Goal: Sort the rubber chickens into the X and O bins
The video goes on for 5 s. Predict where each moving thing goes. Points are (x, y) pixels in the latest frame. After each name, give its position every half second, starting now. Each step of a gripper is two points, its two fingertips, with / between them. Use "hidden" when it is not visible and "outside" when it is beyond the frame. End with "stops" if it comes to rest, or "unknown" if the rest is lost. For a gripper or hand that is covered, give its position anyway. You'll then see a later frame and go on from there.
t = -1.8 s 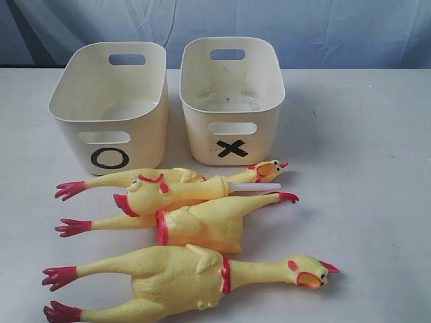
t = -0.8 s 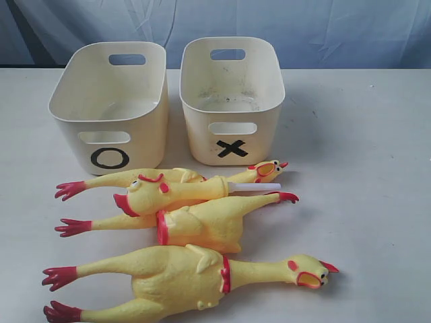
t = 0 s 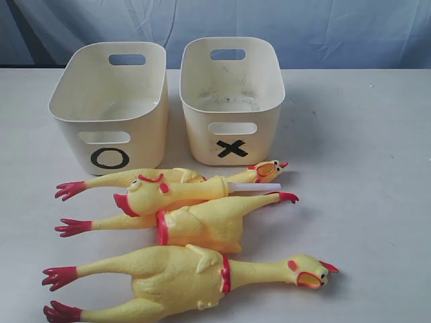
whole yellow rubber chicken: (187, 280) (187, 280) (187, 280) (187, 280) (187, 280) (187, 280) (187, 280) (187, 280) (187, 280) (187, 280) (186, 289)
robot's right gripper: outside outside outside (364, 134)/(364, 134) (277, 214)/(277, 214) outside outside (273, 189)/(273, 189) (229, 241)/(251, 192) (189, 312)/(197, 243) (152, 313)/(161, 253)

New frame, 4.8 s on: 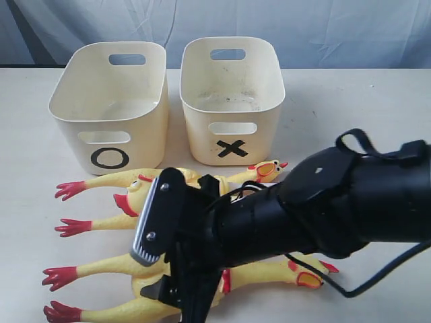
whole yellow rubber chicken: (187, 280) (184, 303) (153, 297) (30, 170) (54, 35) (58, 4) (73, 49) (93, 59) (98, 59) stops
cream bin marked O: (111, 108) (111, 108) (111, 108) (111, 108) (111, 108) (111, 108) (102, 104) (105, 106) stops
robot's right gripper: (143, 302)/(157, 240) (175, 321)/(182, 269) outside/(95, 310) outside outside outside outside outside (160, 161)/(175, 131) (181, 186)/(191, 162) (222, 233)/(232, 187)

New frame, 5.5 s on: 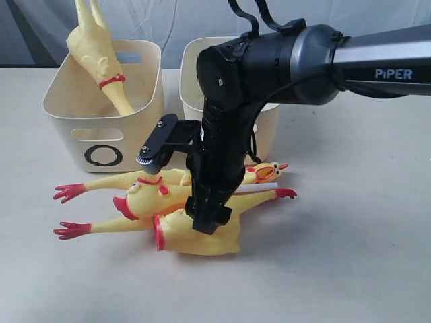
headless rubber chicken body: (210, 225) (213, 245) (153, 91) (166, 5) (207, 12) (212, 32) (217, 67) (221, 101) hidden hidden (222, 108)
rubber chicken head with white tube: (182, 195) (194, 205) (199, 213) (198, 212) (198, 212) (198, 212) (198, 212) (198, 212) (200, 209) (208, 215) (222, 179)
whole yellow rubber chicken: (167, 195) (162, 189) (162, 189) (162, 189) (162, 189) (162, 189) (162, 189) (162, 189) (162, 188) (159, 185) (155, 184)
robot's right gripper: (204, 237)/(216, 193) (218, 260)/(225, 234) outside outside outside (199, 25)/(238, 20) (210, 138)/(240, 112) (182, 237)/(195, 195) (209, 252)/(212, 207) (203, 235)/(206, 192) (212, 232)/(213, 222)

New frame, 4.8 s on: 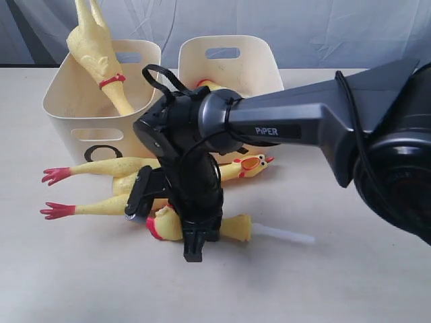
rubber chicken head with white tube: (215, 227) (231, 106) (238, 22) (213, 82) (207, 94) stops
whole yellow rubber chicken: (155, 184) (155, 184) (155, 184) (155, 184) (155, 184) (162, 183) (145, 256) (20, 17) (62, 7) (64, 17) (72, 27)
robot's right gripper: (213, 244)/(215, 224) (122, 80)/(128, 69) outside (144, 150)/(175, 99) (138, 213)/(153, 155) (158, 215)/(163, 177) (131, 278)/(137, 242) outside outside outside outside

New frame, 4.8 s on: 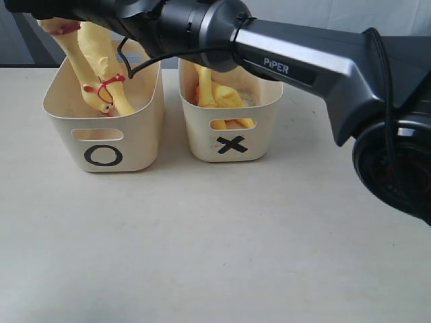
whole yellow rubber chicken: (63, 19) (85, 40) (108, 61) (122, 60) (137, 59) stops
robot's right gripper: outside (71, 19)/(121, 20) (75, 21)/(130, 27) (69, 36)/(129, 26) (154, 131)/(181, 106) (250, 151)/(250, 149) (379, 183)/(381, 182) (408, 112)/(410, 110) outside stops

